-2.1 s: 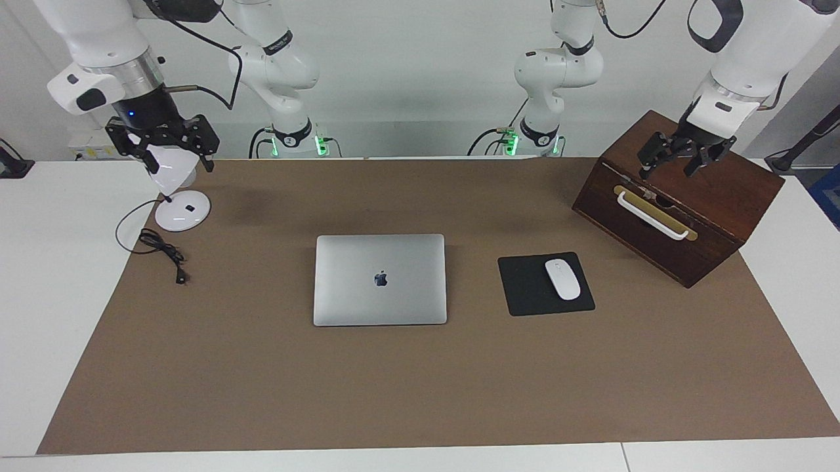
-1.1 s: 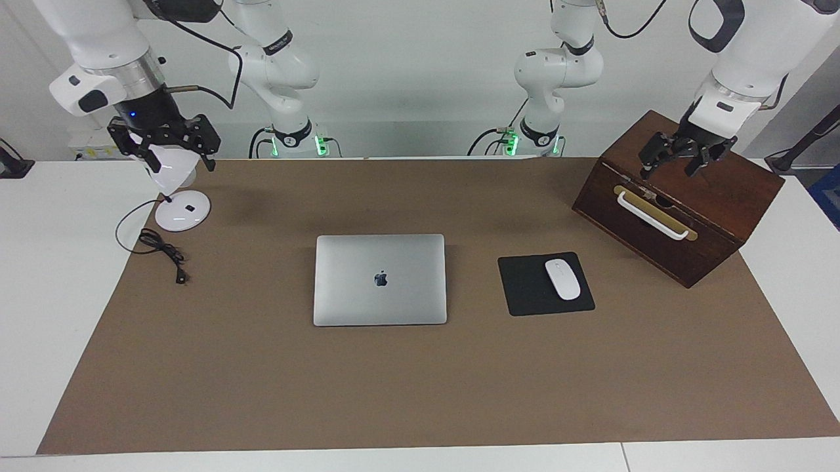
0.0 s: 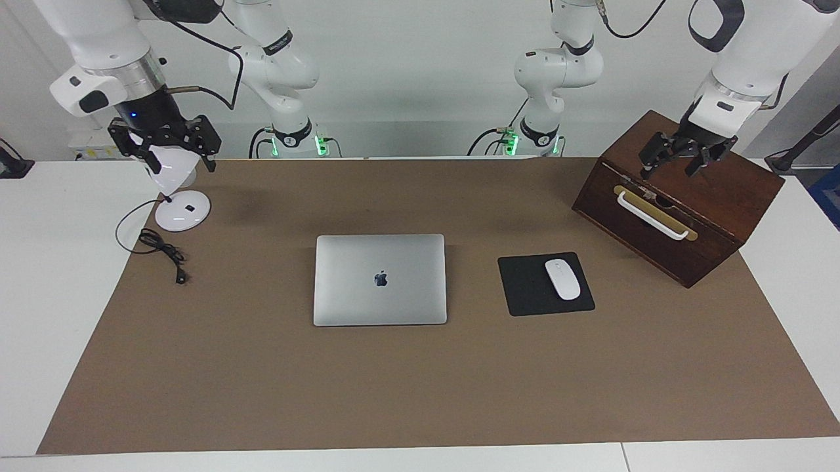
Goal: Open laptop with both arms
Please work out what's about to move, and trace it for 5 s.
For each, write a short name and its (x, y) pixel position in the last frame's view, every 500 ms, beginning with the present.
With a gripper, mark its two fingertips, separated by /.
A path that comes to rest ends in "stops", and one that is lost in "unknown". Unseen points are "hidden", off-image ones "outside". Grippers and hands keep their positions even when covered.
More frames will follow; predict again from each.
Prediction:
robot's left gripper: (646, 176)/(687, 173) (649, 178)/(680, 175) (665, 183)/(665, 183) (662, 193)/(662, 193) (640, 214)/(640, 214) (591, 229)/(592, 229) (554, 243)/(555, 243) (517, 251)/(517, 251) (478, 243)/(478, 243) (451, 232)/(452, 232) (438, 228)/(439, 228)
robot's right gripper: (160, 170)/(211, 168) (178, 171)/(228, 168) (177, 173)/(228, 170) (178, 175)/(225, 173) (176, 176)/(227, 173) (204, 199)/(250, 194) (263, 214)/(300, 210) (310, 214)/(341, 209) (337, 212)/(362, 206) (345, 199)/(362, 190) (367, 188)/(381, 179)

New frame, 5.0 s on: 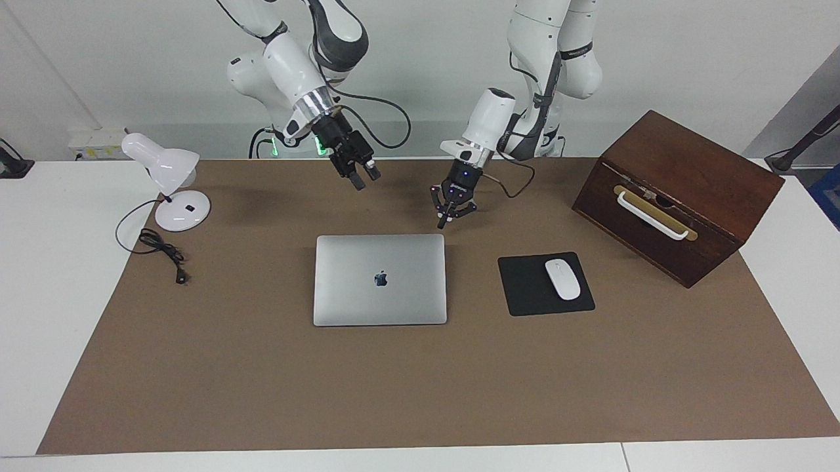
robot's left gripper: (439, 228)/(439, 229) (428, 233)/(428, 233) (426, 240)/(426, 240) (428, 251)/(429, 251) (435, 259)/(435, 259) stops
robot's right gripper: (365, 188)/(379, 179) (372, 190)/(385, 183) (374, 193)/(387, 189) (375, 196)/(389, 194) (381, 211)/(396, 211) (374, 225)/(390, 226) (374, 231)/(390, 233) (366, 240)/(382, 241) (365, 243)/(383, 242) (361, 250)/(383, 246) (357, 255)/(384, 248)

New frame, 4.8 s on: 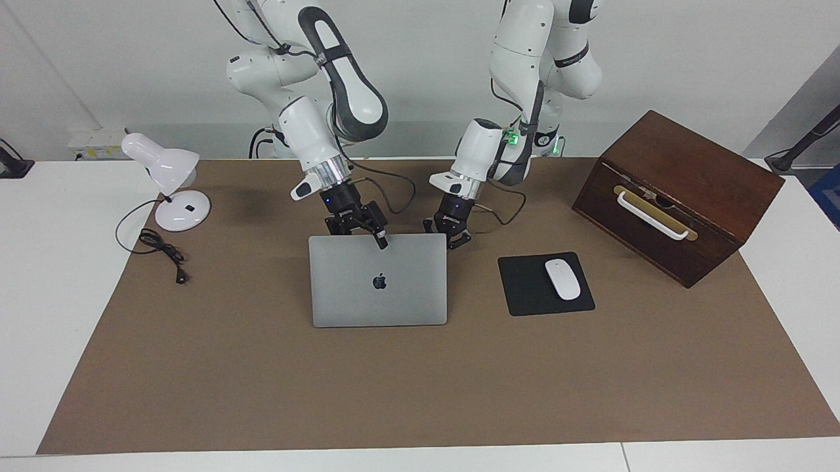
robot's right gripper: (357, 254)/(384, 248) (358, 257)/(385, 250) (359, 265)/(387, 256) (359, 270)/(380, 263) (355, 276)/(371, 270) (348, 283)/(362, 278) (346, 296)/(357, 292) (343, 312)/(353, 309) (345, 315)/(354, 313) (385, 276)/(393, 266) (380, 239)/(405, 209)

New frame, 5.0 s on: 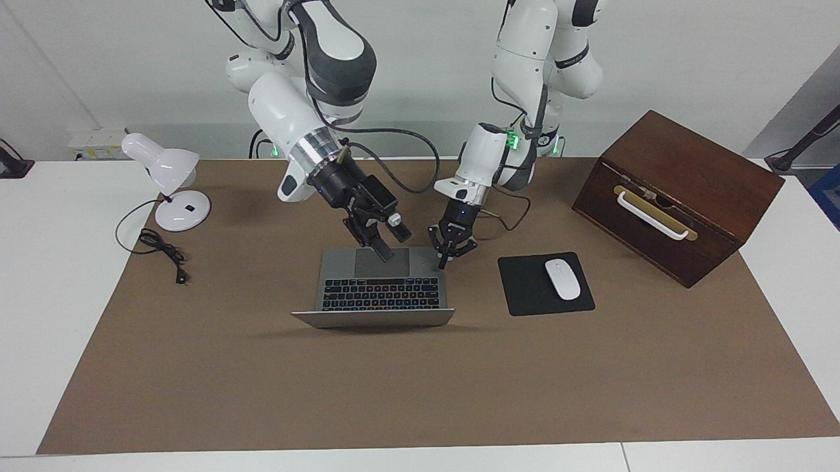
robot's left gripper: (440, 269)/(440, 269) (443, 271)/(444, 271) (449, 273)/(449, 273) (467, 271)/(467, 272) (514, 252)/(514, 252) (581, 225)/(581, 225) (627, 207)/(627, 207) (632, 197)/(664, 198) (632, 181)/(674, 182) (641, 155)/(684, 156) (644, 159)/(687, 160)
robot's right gripper: (378, 236)/(403, 203) (321, 225)/(359, 183) (255, 220)/(307, 187) (219, 191)/(271, 168) (198, 156)/(248, 148) (188, 139)/(233, 139) (186, 153)/(232, 152) (188, 156)/(234, 155) (174, 156)/(222, 159) stops

